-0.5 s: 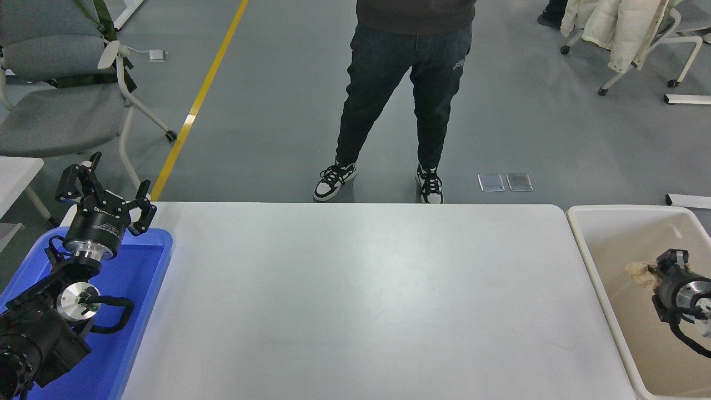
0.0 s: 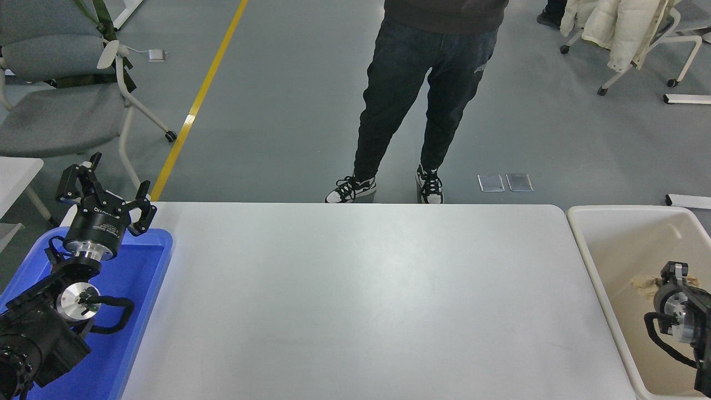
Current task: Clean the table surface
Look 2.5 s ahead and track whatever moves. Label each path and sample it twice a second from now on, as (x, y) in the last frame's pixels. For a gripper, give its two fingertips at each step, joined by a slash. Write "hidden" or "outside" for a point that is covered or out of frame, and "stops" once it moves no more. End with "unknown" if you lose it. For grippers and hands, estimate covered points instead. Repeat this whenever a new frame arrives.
robot's right gripper: (663, 280)/(662, 288) (682, 264)/(676, 307) (683, 240)/(667, 280) (611, 169)/(576, 201) (575, 148)/(535, 177) unknown

